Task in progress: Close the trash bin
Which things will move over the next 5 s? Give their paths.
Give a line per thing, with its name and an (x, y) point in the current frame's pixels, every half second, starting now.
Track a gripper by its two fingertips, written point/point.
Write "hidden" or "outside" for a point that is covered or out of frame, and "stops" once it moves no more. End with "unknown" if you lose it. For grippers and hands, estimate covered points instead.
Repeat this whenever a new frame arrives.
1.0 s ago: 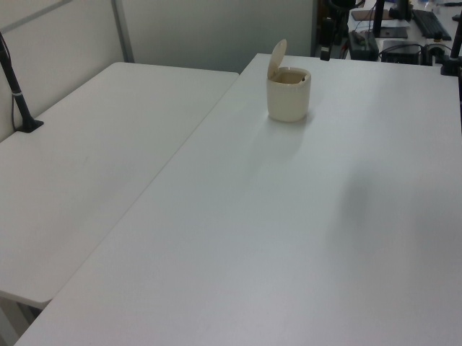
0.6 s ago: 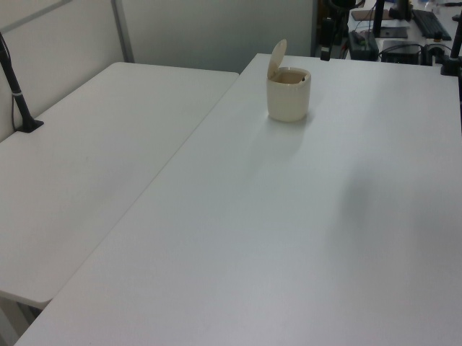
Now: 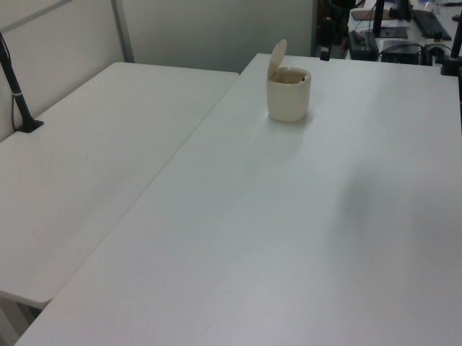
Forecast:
cream trash bin lid: (276, 59) (276, 59) (276, 59) (276, 59) (276, 59) (276, 59) (276, 59) (276, 59) (278, 59) (282, 61) (287, 70)
gripper: (336, 45)/(325, 60) (339, 46)/(322, 59) (341, 45)/(316, 53) (308, 32)/(283, 30) (279, 14)/(277, 13) (272, 26)/(272, 26) (273, 35)/(273, 35) (273, 42)/(273, 42) (276, 45)/(276, 45) (285, 49)/(285, 49) (291, 65)/(291, 65)

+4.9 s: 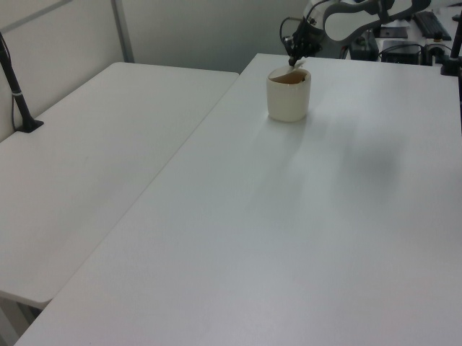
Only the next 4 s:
gripper: (291, 64)/(290, 64) (295, 75)/(295, 75) (295, 76)/(295, 76) (297, 72)/(297, 72) (309, 47)/(309, 47) (325, 50)/(322, 51) (350, 52)/(330, 61) (346, 50)/(334, 62) (343, 53)/(334, 66)

